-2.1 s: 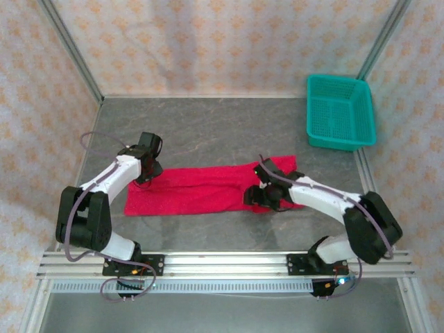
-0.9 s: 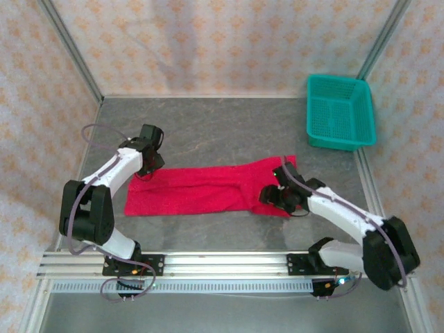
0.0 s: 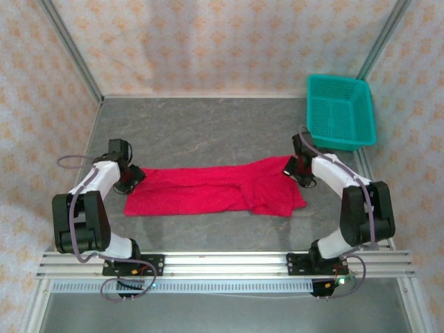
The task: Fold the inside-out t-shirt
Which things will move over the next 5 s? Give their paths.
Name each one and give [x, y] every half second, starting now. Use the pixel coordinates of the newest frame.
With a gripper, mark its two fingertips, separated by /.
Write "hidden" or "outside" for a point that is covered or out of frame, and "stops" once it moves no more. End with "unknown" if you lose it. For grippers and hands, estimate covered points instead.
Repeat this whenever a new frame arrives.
red t-shirt: [216, 189] [216, 188] [217, 186] [217, 182] [218, 180] stops
robot's left gripper: [133, 188]/[141, 180] [136, 185]/[139, 181] [135, 177]/[135, 177] [129, 181]/[137, 173] [123, 174]/[131, 166] [127, 175]/[134, 168] [132, 169]/[132, 169] [129, 161]/[129, 160] [126, 158]/[135, 152] [149, 165]/[158, 160] [136, 173]/[144, 166]
robot's right gripper: [288, 174]/[298, 179] [287, 167]/[290, 169] [291, 150]/[291, 150] [283, 145]/[291, 149] [281, 156]/[291, 162] [278, 157]/[288, 163] [276, 155]/[285, 161] [273, 163]/[282, 170] [266, 157]/[279, 165] [249, 171]/[261, 179] [267, 176]/[284, 186]

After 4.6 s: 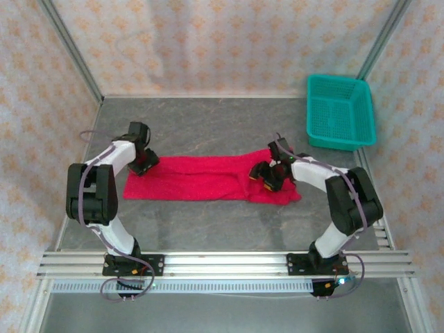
robot's left gripper: [145, 170]/[153, 164] [137, 168]/[146, 162] [129, 161]/[135, 156] [131, 173]/[136, 168] [134, 176]/[137, 173] [134, 167]/[134, 166] [137, 157]/[138, 156] [137, 157]/[138, 156] [137, 157]/[138, 157] [168, 160]/[169, 159] [160, 156]/[160, 156]
robot's right gripper: [253, 177]/[265, 185] [272, 169]/[289, 179] [272, 162]/[288, 171] [266, 161]/[282, 170] [265, 162]/[280, 171] [265, 162]/[280, 171] [277, 161]/[298, 172] [277, 171]/[295, 178] [280, 173]/[280, 173] [300, 164]/[300, 164] [289, 162]/[289, 162]

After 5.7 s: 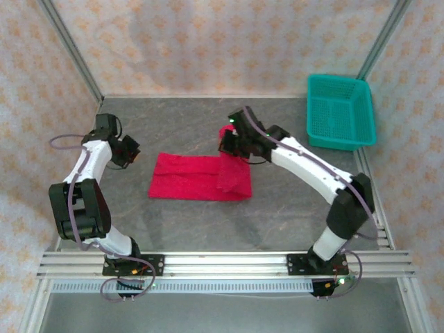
red t-shirt: [210, 171] [198, 174] [192, 177] [186, 180] [186, 180] [188, 180] [194, 179] [200, 177] [205, 178] [208, 177] [211, 176]
robot's left gripper: [137, 155]/[137, 155] [135, 161]/[135, 160] [134, 161]/[134, 160] [133, 161]/[133, 160] [154, 156]/[155, 155] [204, 161]/[205, 161] [201, 177]/[201, 176] [155, 175]/[156, 174] [193, 175]/[194, 174] [184, 152]/[185, 151] [166, 192]/[175, 186]
robot's right gripper: [223, 146]/[224, 146] [195, 148]/[195, 148] [173, 161]/[173, 161] [149, 165]/[162, 167] [212, 167]/[212, 168] [219, 181]/[219, 181] [234, 178]/[234, 178] [235, 178]/[235, 178] [237, 179]/[237, 179] [243, 174]/[249, 178] [219, 158]/[229, 161]

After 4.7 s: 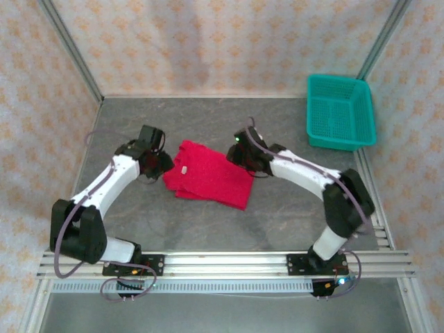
red t-shirt: [210, 176] [211, 176] [215, 178] [220, 184] stops
robot's left gripper: [164, 170]/[170, 166] [169, 191]/[177, 184] [178, 161]/[179, 161] [171, 184]/[179, 179] [170, 187]/[181, 179] [177, 187]/[187, 177] [189, 167]/[190, 166] [184, 170]/[191, 167] [179, 175]/[189, 170] [187, 169]/[188, 168] [192, 157]/[193, 156]
robot's right gripper: [232, 156]/[241, 160] [218, 162]/[228, 165] [223, 170]/[233, 173] [230, 182]/[239, 188] [219, 146]/[232, 151] [223, 166]/[236, 170] [227, 172]/[235, 176] [228, 152]/[238, 155] [225, 161]/[237, 162] [230, 158]/[230, 158] [237, 155]/[237, 155]

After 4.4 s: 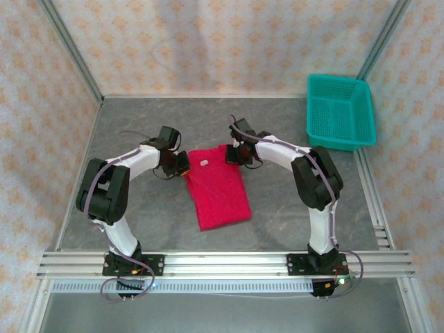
red t-shirt: [219, 187] [219, 186] [219, 184] [219, 184] [217, 185] [217, 184] [217, 183] [217, 182] [218, 182] [218, 178] [217, 148]
robot's left gripper: [187, 170]/[188, 170] [191, 156]/[192, 156] [184, 167]/[195, 162] [186, 163]/[200, 157] [193, 165]/[203, 159] [200, 162]/[201, 162] [186, 155]/[200, 148] [184, 167]/[196, 160] [198, 163]/[206, 158] [202, 160]/[203, 160] [202, 126]/[202, 126]
robot's right gripper: [230, 161]/[230, 161] [235, 151]/[235, 151] [237, 160]/[248, 163] [232, 158]/[246, 162] [226, 157]/[231, 159] [229, 157]/[229, 158] [231, 155]/[231, 155] [231, 156]/[231, 156] [231, 156]/[231, 156] [230, 156]/[231, 156] [231, 126]/[232, 126]

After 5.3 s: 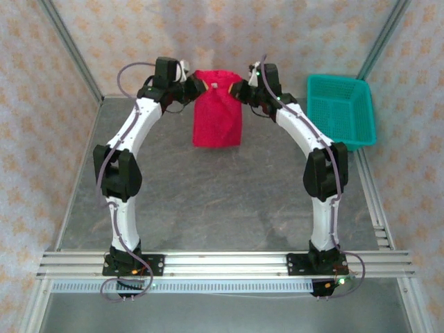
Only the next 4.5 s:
red t-shirt: [217, 109] [220, 142] [225, 164] stops
robot's left gripper: [205, 89]/[205, 89] [204, 135]/[205, 135] [211, 161]/[212, 161] [209, 170]/[210, 170] [207, 166]/[208, 166] [200, 167]/[213, 164] [192, 150]/[206, 147] [214, 166]/[222, 162] [204, 163]/[217, 159] [208, 174]/[219, 168]
robot's right gripper: [231, 91]/[231, 91] [230, 131]/[231, 132] [235, 161]/[235, 161] [244, 165]/[245, 165] [242, 162]/[243, 162] [244, 151]/[250, 155] [259, 149]/[265, 152] [244, 159]/[245, 159] [244, 152]/[248, 156] [243, 172]/[243, 172]

